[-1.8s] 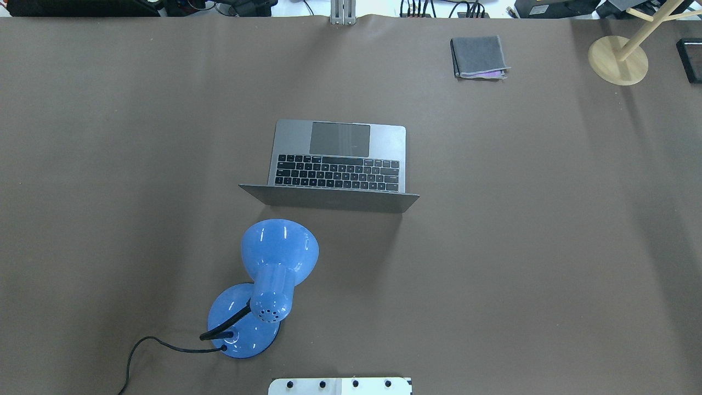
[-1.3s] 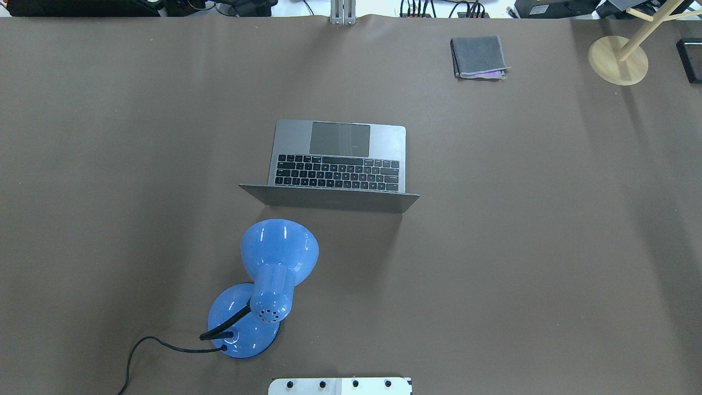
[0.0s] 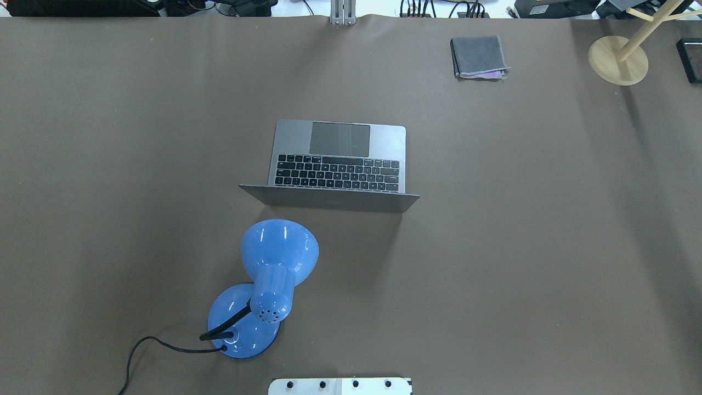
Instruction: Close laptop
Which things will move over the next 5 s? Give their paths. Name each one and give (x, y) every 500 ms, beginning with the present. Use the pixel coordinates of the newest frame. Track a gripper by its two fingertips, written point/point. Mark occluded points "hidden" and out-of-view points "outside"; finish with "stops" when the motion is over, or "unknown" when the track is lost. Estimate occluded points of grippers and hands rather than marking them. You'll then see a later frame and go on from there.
robot's left gripper: outside outside outside outside/(22, 136) (74, 165)/(97, 173) (120, 193)/(138, 200) (171, 216)/(171, 216) (216, 228)/(216, 228) (250, 225)/(250, 225) (259, 222)/(259, 222) (263, 221)/(263, 221)
robot's right gripper: outside outside outside (673, 181)/(700, 179) (590, 205)/(615, 209) (537, 249)/(545, 251) (488, 274)/(488, 274) (426, 262)/(426, 262) (413, 251)/(413, 251) (413, 232)/(413, 232) (407, 213)/(407, 213)

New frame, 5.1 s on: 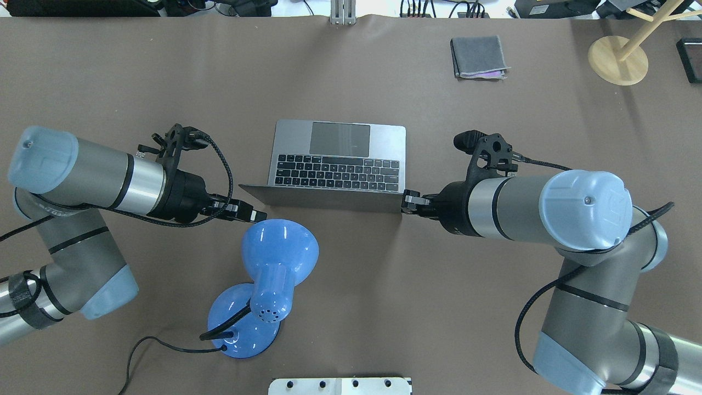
robot's left gripper: (265, 219)/(265, 219) (263, 202)/(263, 202) (259, 169)/(259, 169) (263, 144)/(263, 144) (271, 123)/(271, 123) (276, 113)/(276, 113) (285, 119)/(285, 119) (291, 126)/(291, 126) (292, 106)/(293, 106) (204, 78)/(227, 76) (31, 48)/(65, 56)
robot's right gripper: (404, 208)/(404, 208) (409, 192)/(409, 192) (415, 182)/(415, 182) (411, 168)/(411, 168) (411, 146)/(411, 146) (400, 128)/(400, 128) (392, 128)/(392, 128) (391, 134)/(391, 134) (402, 119)/(402, 119) (479, 107)/(495, 111) (609, 119)/(657, 119)

